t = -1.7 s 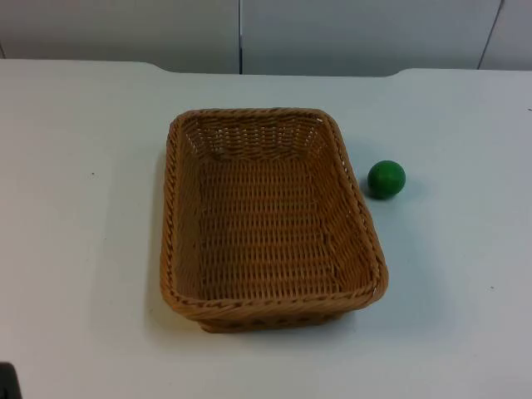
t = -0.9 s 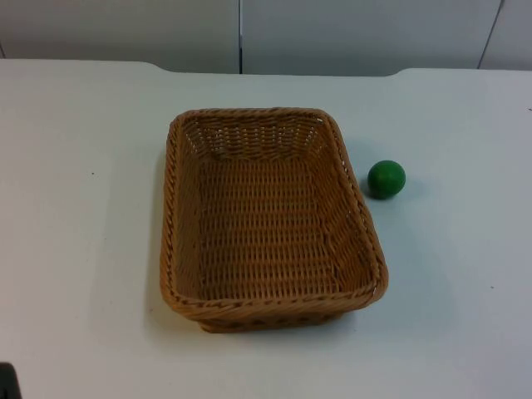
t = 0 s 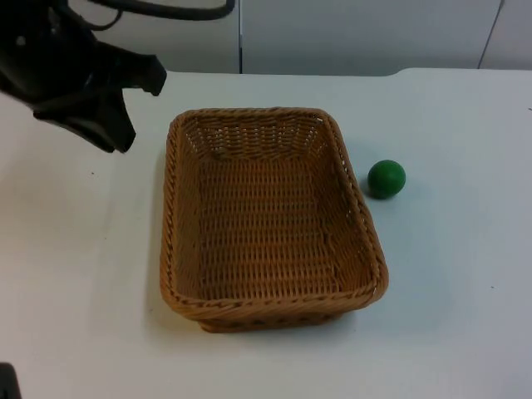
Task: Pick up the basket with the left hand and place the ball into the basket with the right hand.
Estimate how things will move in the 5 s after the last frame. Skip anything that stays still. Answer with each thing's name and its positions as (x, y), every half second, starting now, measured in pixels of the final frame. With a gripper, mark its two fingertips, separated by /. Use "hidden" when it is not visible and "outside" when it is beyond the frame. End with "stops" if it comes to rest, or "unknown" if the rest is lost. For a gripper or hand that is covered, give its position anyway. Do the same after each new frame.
brown wicker basket: (269, 221) (269, 221) (268, 221) (264, 221) (259, 220) (237, 191) (217, 145) (199, 142) (208, 136) (213, 131) (213, 131)
robot's left gripper: (120, 144)/(132, 144) (115, 147)/(161, 143) (138, 186)/(182, 178) (148, 200)/(191, 191) (170, 198)/(181, 195) (159, 188)/(168, 185) (139, 109)/(148, 106) (120, 106)/(130, 102) (134, 99)/(143, 95) stops

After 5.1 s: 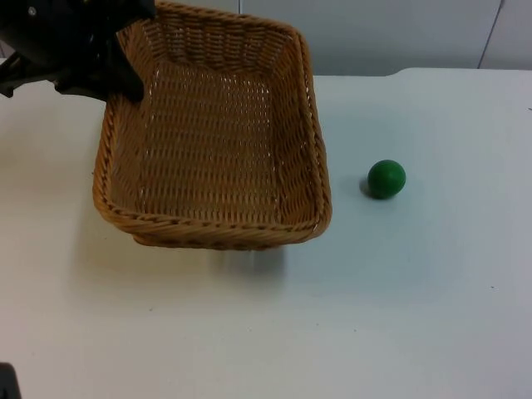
green ball: (387, 179) (387, 179) (387, 179) (387, 179) (387, 179) (387, 179) (387, 179) (387, 179) (387, 179) (387, 179) (387, 161)
robot's right gripper: outside outside outside outside (520, 93)/outside (415, 136)/(470, 131) (380, 141)/(431, 140) (362, 156)/(411, 156) (361, 177)/(409, 176) (358, 185)/(406, 184) (362, 185)/(393, 184)

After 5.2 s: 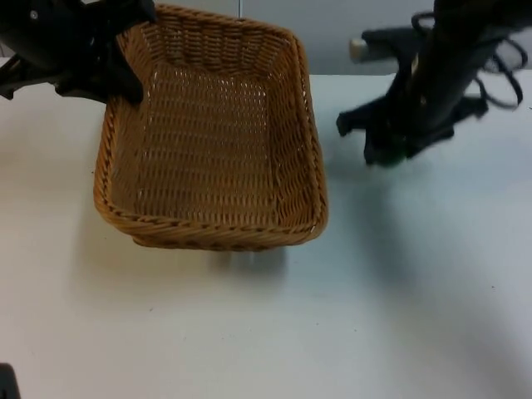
brown wicker basket: (211, 132) (211, 132) (211, 133) (210, 131) (209, 129) (209, 133) (209, 137) (210, 144) (220, 156) (255, 172) (245, 195)
green ball: (387, 150) (298, 16) (256, 49) (231, 89) (219, 133) (236, 178) (252, 216) (265, 223) (274, 231) (307, 235) (287, 258)
robot's left gripper: (132, 98)/(141, 94) (132, 98)/(141, 94) (132, 98)/(141, 94) (132, 98)/(141, 94) (129, 94)/(139, 90) (129, 95)/(138, 91) (133, 102)/(142, 98) (133, 105)/(142, 100) (140, 125)/(149, 121) (179, 151)/(186, 146) (170, 167)/(179, 163)
robot's right gripper: (368, 155)/(399, 150) (275, 22)/(307, 22) (212, 62)/(245, 59) (213, 120)/(242, 114) (196, 137)/(225, 130) (183, 125)/(225, 119) (186, 111)/(229, 105) outside outside outside outside

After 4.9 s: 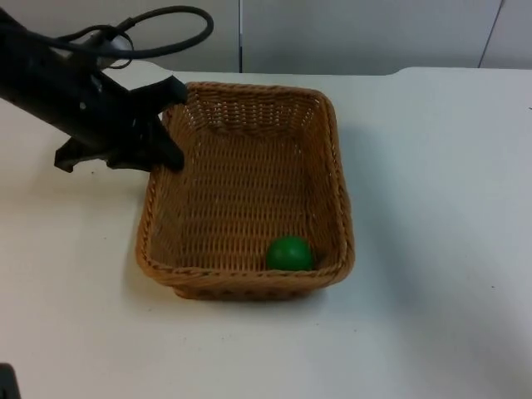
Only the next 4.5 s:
green ball: (289, 259) (278, 258) (271, 258) stops
robot's left gripper: (174, 169)/(181, 165) (148, 163)/(188, 148) (142, 124)/(180, 109) outside outside stops

